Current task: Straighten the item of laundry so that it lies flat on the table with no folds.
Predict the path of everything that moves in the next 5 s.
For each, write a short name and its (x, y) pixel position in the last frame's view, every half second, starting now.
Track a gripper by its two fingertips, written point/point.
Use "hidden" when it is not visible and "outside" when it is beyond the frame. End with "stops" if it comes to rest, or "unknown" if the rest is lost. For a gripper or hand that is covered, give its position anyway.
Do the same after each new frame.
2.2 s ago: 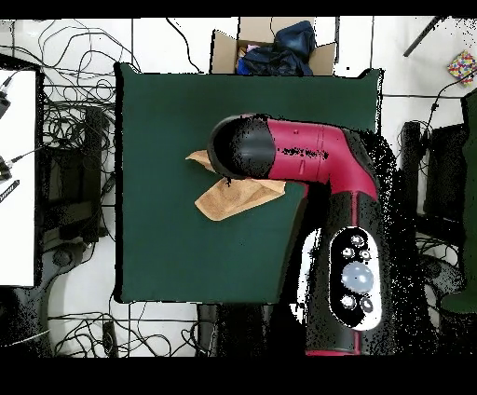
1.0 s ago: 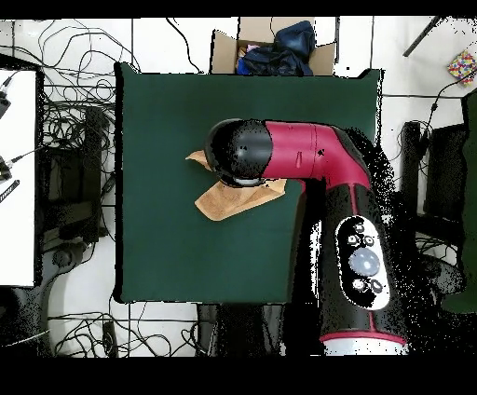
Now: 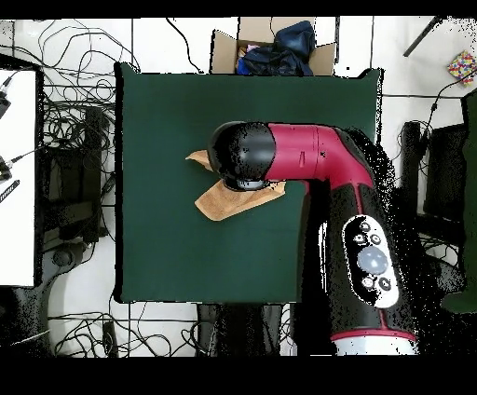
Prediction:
gripper: (248, 162)/(248, 162) (247, 163)/(247, 163) (237, 163)/(237, 163) (233, 160)/(233, 160) (234, 156)/(234, 156) (235, 155)/(235, 155) (235, 155)/(235, 155) (235, 155)/(235, 155) (234, 138)/(234, 138) (233, 114)/(233, 114) (230, 118)/(230, 118)

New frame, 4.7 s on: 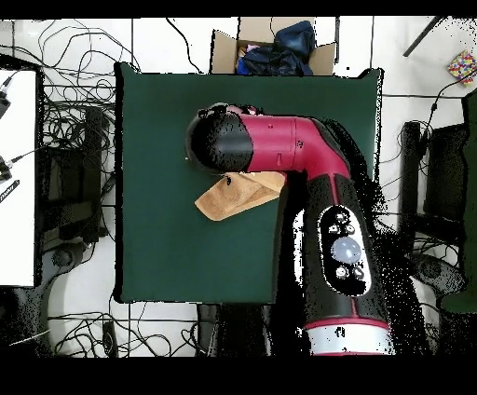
gripper: (232, 113)/(232, 113) (231, 117)/(231, 117) (232, 106)/(232, 106) (238, 102)/(238, 102) (243, 90)/(243, 90) (244, 82)/(244, 82) (242, 81)/(242, 81) (238, 81)/(238, 81) stops

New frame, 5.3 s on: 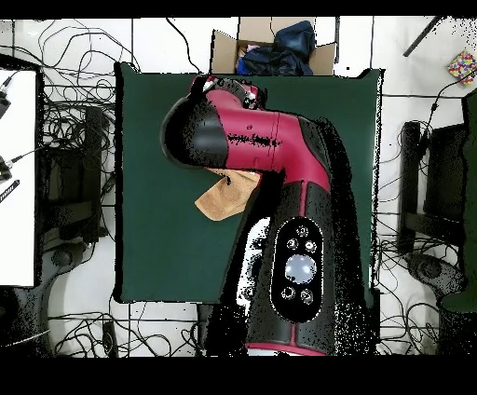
gripper: (238, 81)/(238, 81) (238, 81)/(238, 81) (242, 93)/(242, 93) (249, 114)/(249, 114) (259, 114)/(259, 114) (262, 107)/(262, 107) (263, 108)/(263, 108) (260, 109)/(260, 109) (256, 104)/(256, 104) (258, 102)/(258, 102) (257, 108)/(257, 108)

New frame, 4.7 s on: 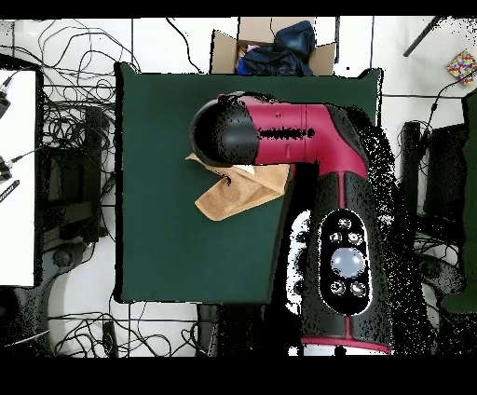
gripper: (258, 102)/(258, 102) (257, 112)/(257, 112) (253, 105)/(253, 105) (253, 92)/(253, 92) (232, 87)/(232, 87) (219, 89)/(219, 89) (217, 107)/(217, 107) (214, 129)/(214, 129) (211, 133)/(211, 133) stops

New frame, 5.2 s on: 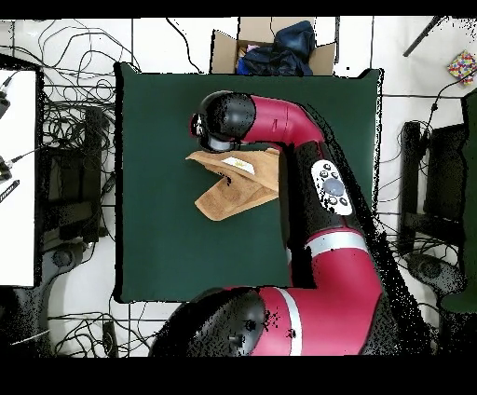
gripper: (209, 133)/(209, 133) (204, 130)/(217, 132) (202, 130)/(216, 132) (200, 136)/(214, 138) (199, 150)/(212, 150) (197, 161)/(210, 160) (198, 163)/(211, 162) (198, 163)/(211, 162) (205, 162)/(205, 162) (205, 162)/(205, 162) (199, 162)/(212, 161)

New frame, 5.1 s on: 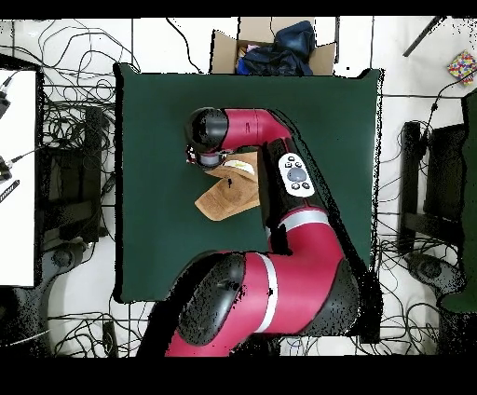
gripper: (199, 162)/(212, 161) (200, 158)/(213, 157) (194, 155)/(206, 151) (192, 155)/(205, 151) (187, 162)/(199, 157) (186, 168)/(198, 162) (186, 166)/(198, 161) (186, 164)/(197, 159) (181, 141)/(192, 135) (176, 139)/(188, 132) (186, 151)/(197, 144)

